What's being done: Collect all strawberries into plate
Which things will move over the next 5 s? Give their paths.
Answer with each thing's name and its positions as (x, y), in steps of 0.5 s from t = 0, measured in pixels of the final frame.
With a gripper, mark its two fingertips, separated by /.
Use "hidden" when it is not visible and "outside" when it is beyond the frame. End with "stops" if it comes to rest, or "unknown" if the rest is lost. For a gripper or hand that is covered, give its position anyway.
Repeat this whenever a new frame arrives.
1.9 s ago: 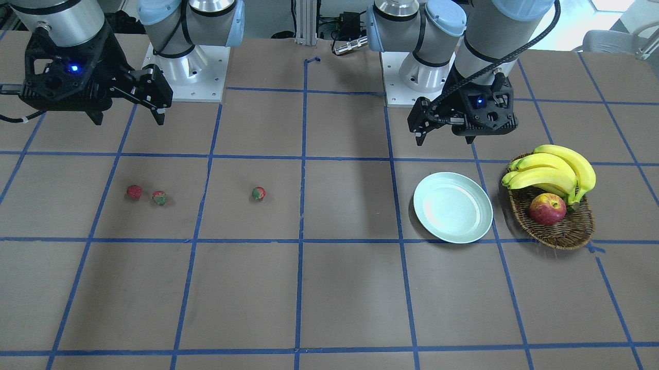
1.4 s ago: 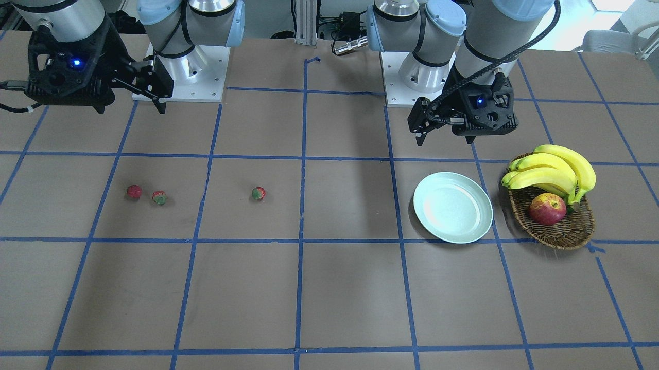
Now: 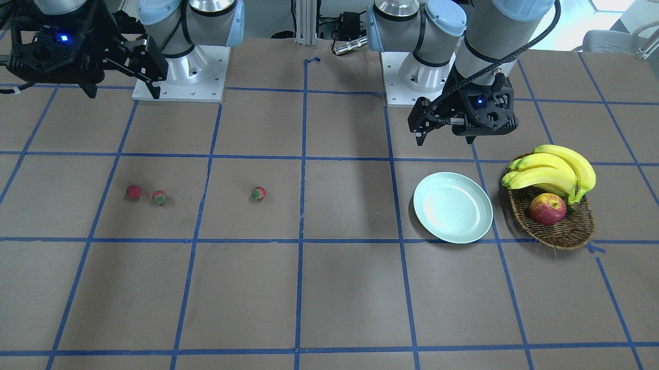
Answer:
robot's right gripper: (156, 95)/(97, 94) (155, 93)/(96, 92) (157, 94)/(99, 93) (157, 96)/(99, 95) (157, 96)/(99, 95) (157, 97)/(99, 97) (157, 100)/(99, 99) (189, 129)/(137, 131) (261, 191)/(218, 191) (275, 202)/(239, 198) (275, 200)/(241, 194)

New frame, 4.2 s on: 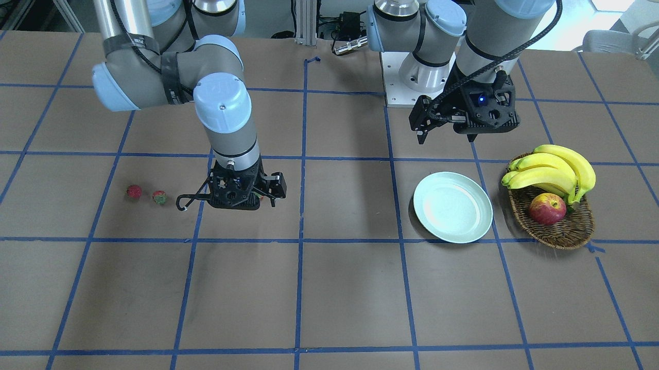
robot's right gripper: (272, 202)/(233, 200) (276, 202)/(241, 196) (274, 196)/(240, 190) (273, 197)/(247, 192) (268, 198)/(254, 196) (275, 203)/(263, 201) (346, 185)/(334, 185) (359, 188)/(348, 188) (357, 190)/(343, 190) (362, 190)/(330, 189) (285, 204)/(246, 199)

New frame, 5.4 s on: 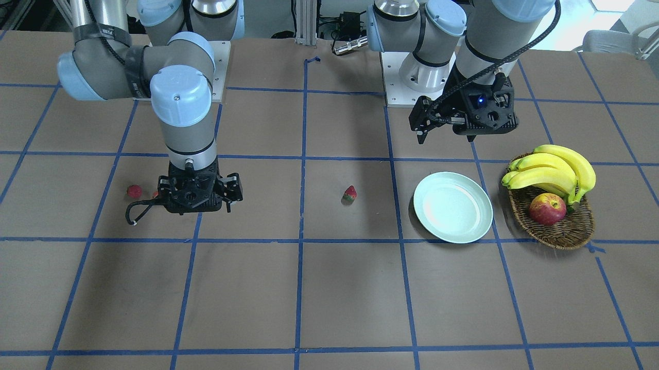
red strawberry: (159, 197) (159, 197) (159, 197) (159, 197) (160, 197) (177, 201) (202, 206) (288, 201) (307, 202) (320, 203) (325, 203)
robot's right gripper: (227, 209)/(184, 212) (178, 204)/(140, 218) (163, 193)/(130, 211) (172, 187)/(144, 203) (172, 190)/(153, 201) (166, 197)/(155, 203) (211, 204)/(198, 207) (295, 199)/(283, 200) (326, 193)/(314, 193) (332, 195)/(317, 194) (319, 191)/(283, 190)

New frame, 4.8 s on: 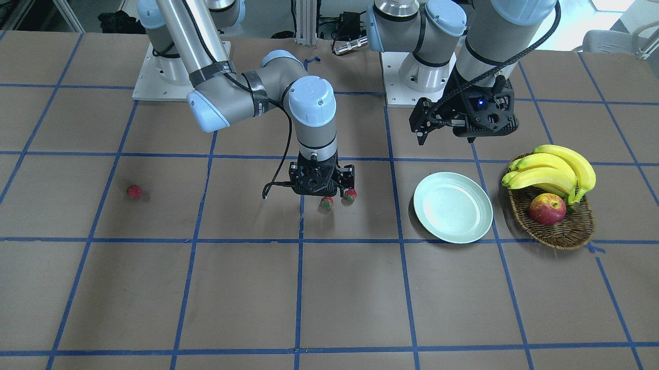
red strawberry: (134, 192) hidden hidden hidden hidden (134, 192) (134, 192) (134, 194) (153, 196) (204, 196) (250, 201)
robot's right gripper: (339, 193)/(308, 191) (267, 193)/(228, 192) (189, 197)/(151, 197) (150, 195)/(111, 202) (142, 186)/(105, 196) (149, 185)/(113, 196) (148, 190)/(117, 199) (143, 193)/(125, 198) (143, 196)/(130, 199) (211, 199)/(197, 200) (312, 203)/(299, 203)

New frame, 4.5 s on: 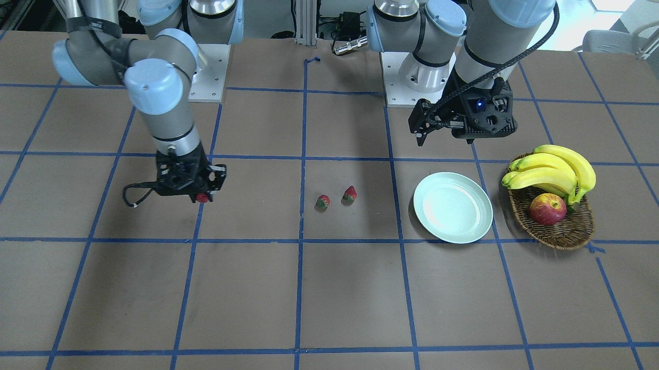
red strawberry: (203, 196) (249, 201) (295, 206) (341, 211) (348, 218) (355, 226) stops
robot's left gripper: (465, 140)/(421, 143) (465, 140)/(421, 143) (465, 140)/(421, 143) (465, 140)/(421, 143) (466, 140)/(421, 143) (465, 141)/(421, 143) (462, 146)/(418, 148) (436, 179)/(394, 179) (404, 204)/(365, 202) (388, 214)/(352, 210) (385, 222)/(350, 219)
robot's right gripper: (209, 199)/(194, 200) (311, 203)/(298, 203) (348, 210)/(335, 208) (347, 213)/(333, 210) (351, 205)/(317, 199) (259, 202)/(213, 196) (178, 196)/(124, 189) (181, 140)/(123, 143) (171, 132)/(112, 135) (160, 142)/(101, 143) (157, 147)/(97, 148)

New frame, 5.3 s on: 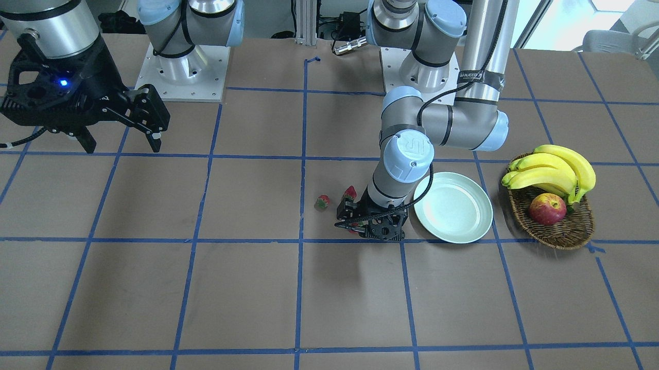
red strawberry: (356, 227) hidden hidden hidden hidden hidden hidden hidden hidden hidden (439, 187)
robot's left gripper: (382, 227)/(348, 224) (375, 230)/(345, 227) (367, 232)/(355, 230) (406, 228)/(392, 228) (467, 212)/(453, 212) (477, 203)/(466, 203) (482, 204)/(465, 204) (480, 204)/(444, 203) (425, 200)/(389, 196) (384, 193)/(348, 188) (374, 193)/(340, 188)

